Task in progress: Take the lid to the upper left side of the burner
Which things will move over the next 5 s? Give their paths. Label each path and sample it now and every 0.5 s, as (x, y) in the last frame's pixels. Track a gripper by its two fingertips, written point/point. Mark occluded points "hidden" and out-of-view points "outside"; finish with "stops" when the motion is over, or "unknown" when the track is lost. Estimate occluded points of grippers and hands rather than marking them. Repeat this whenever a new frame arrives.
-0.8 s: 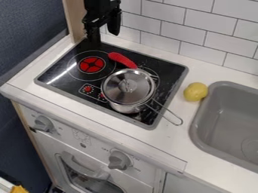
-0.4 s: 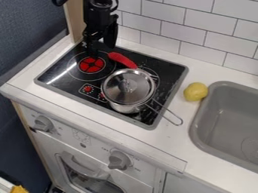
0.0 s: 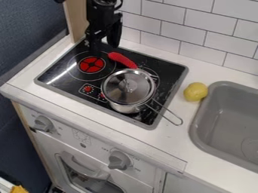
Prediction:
round steel lid: (128, 86) (128, 86) (128, 86) (128, 86) (128, 86) (128, 81) (119, 63) (109, 44) (100, 43) (91, 45) (90, 48)
black robot gripper: (96, 55)/(114, 47) (93, 53)/(120, 44) (107, 72)/(136, 63) (120, 89)/(149, 81) (125, 90)/(138, 87) (127, 85)/(132, 83) (118, 66)/(122, 64) (108, 47)/(112, 45) (98, 45)/(102, 43) (89, 49)/(93, 46) (87, 49)/(93, 45)

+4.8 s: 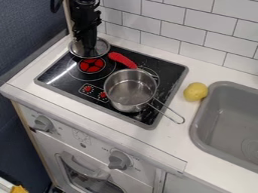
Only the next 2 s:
black robot gripper: (88, 51)/(92, 48) (85, 48)/(94, 40) (83, 44)/(96, 32) (85, 35)/(99, 21) (86, 33)/(99, 19)

